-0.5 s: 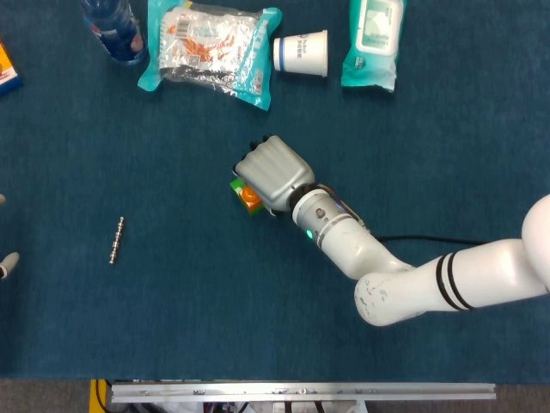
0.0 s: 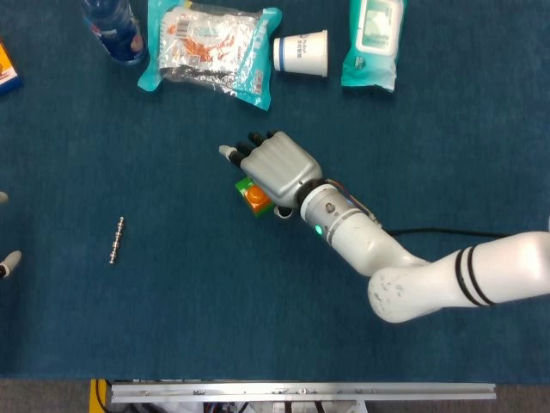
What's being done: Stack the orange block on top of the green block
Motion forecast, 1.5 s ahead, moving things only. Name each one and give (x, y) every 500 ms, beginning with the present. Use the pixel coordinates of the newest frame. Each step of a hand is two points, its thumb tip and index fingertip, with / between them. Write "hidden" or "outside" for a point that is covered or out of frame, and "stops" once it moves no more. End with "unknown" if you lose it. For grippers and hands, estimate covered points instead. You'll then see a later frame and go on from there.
left robot hand: (19, 253)/(6, 198) (25, 247)/(12, 190) (36, 239)/(25, 182) (45, 231)/(34, 174)
right robot hand: (278, 210)/(221, 150) (312, 169)/(270, 101) (435, 154)/(417, 76) outside

